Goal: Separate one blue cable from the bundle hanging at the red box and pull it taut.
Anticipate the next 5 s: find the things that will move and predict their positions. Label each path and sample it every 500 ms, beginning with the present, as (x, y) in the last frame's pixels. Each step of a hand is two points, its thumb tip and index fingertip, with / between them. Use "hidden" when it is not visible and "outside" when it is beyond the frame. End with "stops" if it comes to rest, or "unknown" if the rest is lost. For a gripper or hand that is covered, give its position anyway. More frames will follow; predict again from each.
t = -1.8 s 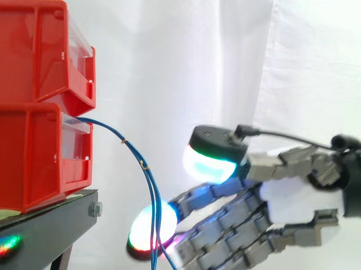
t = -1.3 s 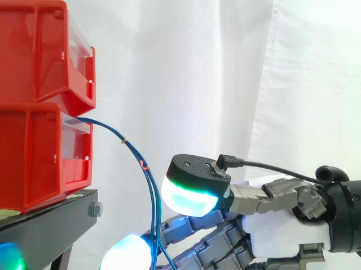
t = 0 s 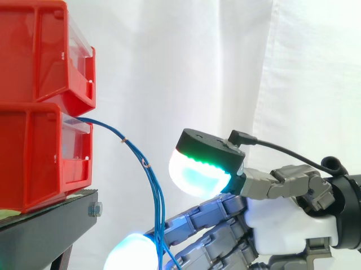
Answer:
blue cable: (150, 173) (171, 179) (189, 183) (203, 174) (218, 156) (219, 144) (220, 137) (219, 140) (220, 140) (222, 137) (222, 127)
blue cable: (152, 174) (165, 168) (177, 162) (191, 151) (210, 142) (220, 144) (225, 143) (225, 146) (226, 147) (229, 144) (231, 136)
blue cable with yellow ties: (149, 177) (162, 171) (173, 165) (188, 152) (207, 143) (219, 145) (225, 144) (223, 147) (224, 149) (230, 148) (234, 144)
five-fingered robot hand: (175, 173)/(125, 257) (182, 133)/(133, 214) (188, 95)/(139, 172) (184, 80)/(144, 139) (178, 83)/(154, 121) (175, 92)/(158, 121) (172, 105)/(159, 123) (173, 104)/(160, 125) (173, 103)/(163, 124) (171, 102)/(168, 120) (172, 99)/(172, 112)

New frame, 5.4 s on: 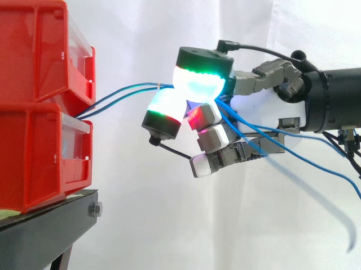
blue cable: (214, 101) (217, 112) (217, 141) (216, 160) (214, 158) (212, 157) (214, 157) (217, 162) (220, 174) (217, 172) (215, 165)
blue cable: (231, 113) (236, 130) (222, 146) (210, 155) (208, 154) (210, 155) (219, 156) (225, 161) (225, 171) (214, 166) (205, 157)
blue cable with yellow ties: (232, 127) (237, 140) (219, 149) (204, 154) (202, 152) (201, 152) (202, 152) (202, 156) (201, 164) (201, 162) (202, 157)
five-fingered robot hand: (177, 88)/(171, 94) (171, 76)/(172, 102) (183, 116)/(177, 130) (186, 134)/(180, 153) (174, 117)/(177, 150) (170, 124)/(172, 142) (169, 126)/(171, 142) (171, 133)/(172, 148) (176, 146)/(177, 159) (177, 143)/(179, 162) (176, 131)/(181, 160)

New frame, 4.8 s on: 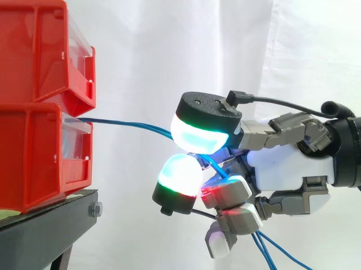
blue cable: (213, 164) (219, 167) (228, 153) (227, 153) (226, 153) (223, 152) (224, 154) (223, 161) (219, 159) (217, 157) (216, 157)
blue cable: (204, 157) (207, 157) (220, 145) (218, 144) (216, 143) (212, 142) (214, 144) (211, 150) (204, 147) stops
blue cable with yellow ties: (201, 157) (204, 157) (214, 142) (214, 142) (213, 143) (210, 142) (211, 143) (207, 149) (202, 147) (215, 156) (211, 152)
five-fingered robot hand: (176, 135)/(180, 160) (175, 125)/(183, 159) (175, 119)/(180, 133) (172, 115)/(180, 133) (170, 113)/(180, 134) (172, 117)/(179, 135) (175, 116)/(179, 134) (170, 121)/(183, 142) (171, 125)/(181, 143) (176, 133)/(181, 145) (175, 119)/(181, 143)

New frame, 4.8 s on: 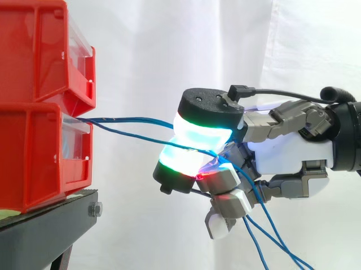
blue cable: (215, 157) (217, 156) (214, 158) (214, 160) (215, 156) (215, 152) (229, 140) (235, 139) (231, 143) (229, 144) (227, 141)
blue cable: (202, 148) (202, 146) (201, 150) (200, 152) (200, 158) (204, 161) (224, 140) (229, 135) (224, 139) (221, 143) (220, 142)
blue cable with yellow ties: (213, 155) (208, 148) (208, 148) (209, 148) (208, 154) (209, 159) (227, 148) (227, 147) (219, 151) (214, 153) (210, 154)
five-fingered robot hand: (177, 134)/(182, 143) (172, 96)/(179, 142) (171, 118)/(176, 145) (172, 132)/(174, 147) (179, 142)/(180, 151) (189, 148)/(190, 152) (209, 131)/(201, 134) (201, 105)/(202, 129) (192, 115)/(201, 136) (189, 124)/(197, 139) (187, 115)/(196, 136)

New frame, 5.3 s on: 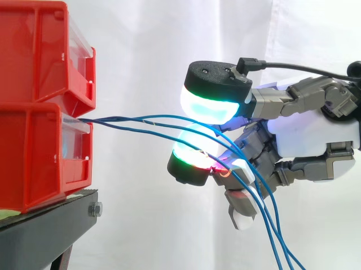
blue cable: (227, 140) (227, 152) (225, 153) (221, 147) (217, 148) (212, 147) (213, 142) (214, 143) (211, 146) (213, 149) (213, 151)
blue cable: (220, 142) (219, 156) (219, 164) (208, 159) (205, 162) (202, 167) (194, 166) (183, 166) (156, 166) (152, 173) (146, 176)
blue cable with yellow ties: (208, 155) (129, 190) (131, 186) (133, 188) (130, 189) (129, 190) (128, 190) (124, 190) (122, 191) (125, 191) (125, 191)
five-fingered robot hand: (186, 108)/(196, 134) (191, 136)/(202, 154) (195, 146)/(202, 157) (199, 137)/(197, 147) (198, 140)/(195, 148) (202, 150)/(193, 151) (195, 115)/(194, 145) (190, 117)/(196, 147) (189, 116)/(197, 152) (188, 128)/(197, 153) (190, 138)/(199, 155)

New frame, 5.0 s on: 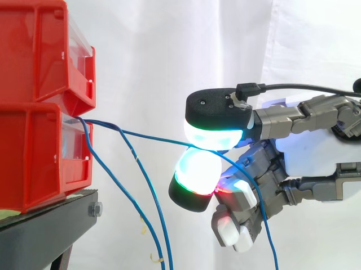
blue cable: (213, 151) (216, 151) (217, 149) (216, 144) (220, 143) (224, 142) (229, 141) (230, 142) (231, 143) (230, 144) (228, 144)
five-fingered robot hand: (190, 138)/(199, 155) (190, 136)/(198, 154) (191, 132)/(198, 150) (192, 126)/(196, 144) (192, 123)/(198, 141) (193, 122)/(202, 140) (194, 121)/(206, 139) (195, 122)/(208, 140) (196, 124)/(209, 142) (196, 126)/(210, 144) (196, 127)/(210, 145)

